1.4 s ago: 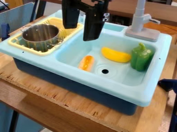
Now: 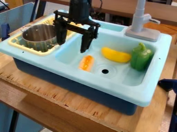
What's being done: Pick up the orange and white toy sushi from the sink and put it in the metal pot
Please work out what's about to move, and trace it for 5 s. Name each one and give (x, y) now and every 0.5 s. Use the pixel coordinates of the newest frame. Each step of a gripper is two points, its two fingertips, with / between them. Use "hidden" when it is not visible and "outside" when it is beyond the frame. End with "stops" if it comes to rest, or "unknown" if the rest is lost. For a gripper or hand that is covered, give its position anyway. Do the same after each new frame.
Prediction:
orange and white toy sushi: (86, 65) (86, 65) (87, 65) (86, 65) (87, 63) (92, 46) (54, 16) (43, 16) (33, 17) (32, 20) (38, 26)
black robot gripper: (61, 44)/(83, 52) (69, 53)/(91, 60) (77, 60)/(98, 67) (75, 66)/(92, 72) (72, 69)/(87, 74) (77, 53)/(92, 59) (41, 27)/(59, 31) (32, 28)/(50, 29) (24, 30)/(41, 28) (24, 33)/(41, 29) (29, 36)/(48, 32)

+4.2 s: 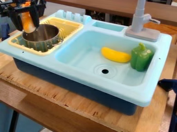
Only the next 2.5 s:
orange and white toy sushi: (28, 17) (34, 23) (40, 28) (46, 33) (46, 35) (45, 35)
black robot gripper: (21, 31)/(37, 27) (26, 34)/(44, 30) (31, 37)/(51, 33) (37, 41)/(58, 36) (44, 26)/(67, 24) (50, 10)/(75, 12)

